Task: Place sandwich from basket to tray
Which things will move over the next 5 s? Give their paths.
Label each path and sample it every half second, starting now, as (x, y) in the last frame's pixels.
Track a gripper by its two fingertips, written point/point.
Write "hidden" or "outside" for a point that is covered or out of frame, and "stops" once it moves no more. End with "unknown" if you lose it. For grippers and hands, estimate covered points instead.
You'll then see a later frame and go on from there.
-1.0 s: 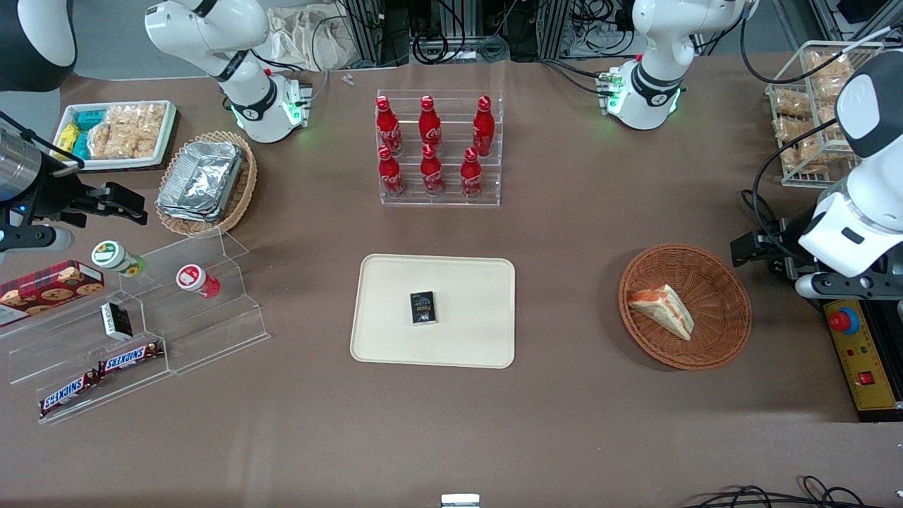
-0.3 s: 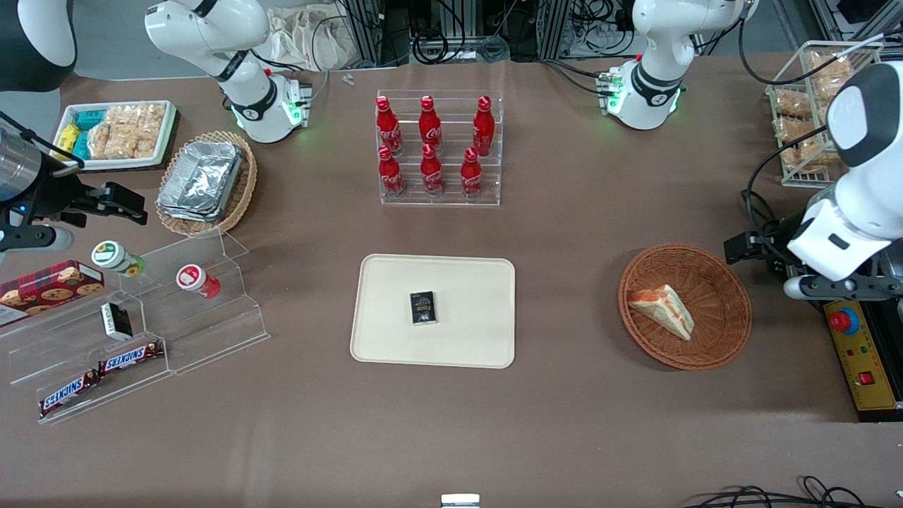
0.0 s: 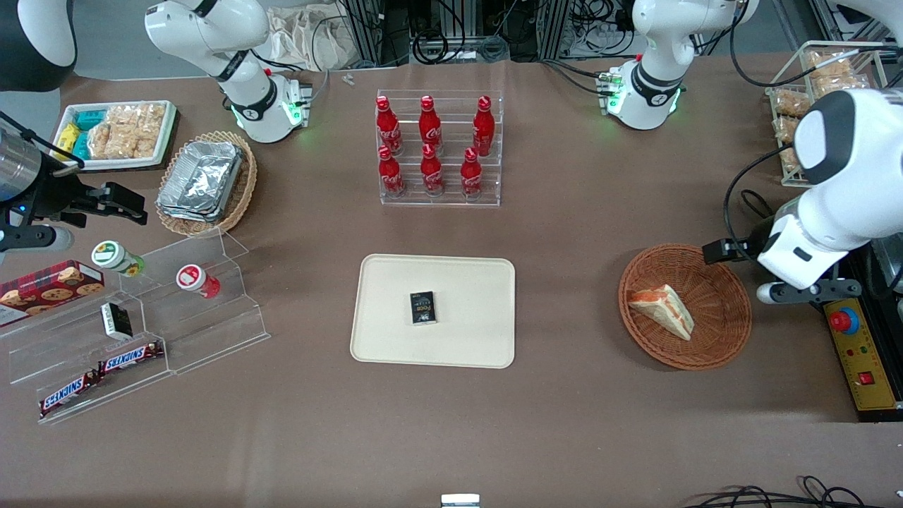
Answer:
triangular sandwich: (663, 309) (663, 309) (663, 309) (663, 309) (663, 309) (663, 305) (660, 282) (601, 277) (532, 290) (500, 304) (494, 305)
gripper: (709, 267)/(757, 263) (689, 294)/(726, 276) (677, 307)/(703, 281) (666, 315)/(687, 288) (662, 316)/(682, 291) (667, 307)/(675, 297) (666, 280)/(671, 275) (602, 266)/(609, 263) (522, 274)/(530, 274) (495, 293)/(502, 293) (486, 296)/(503, 297)

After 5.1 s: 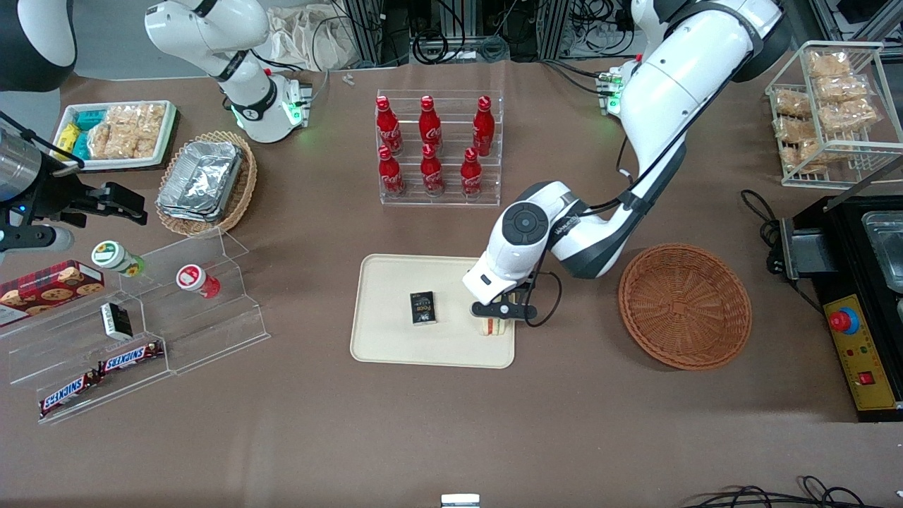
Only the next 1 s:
gripper: (485, 296)/(505, 297) (528, 297)/(572, 292) (623, 269)/(674, 263)

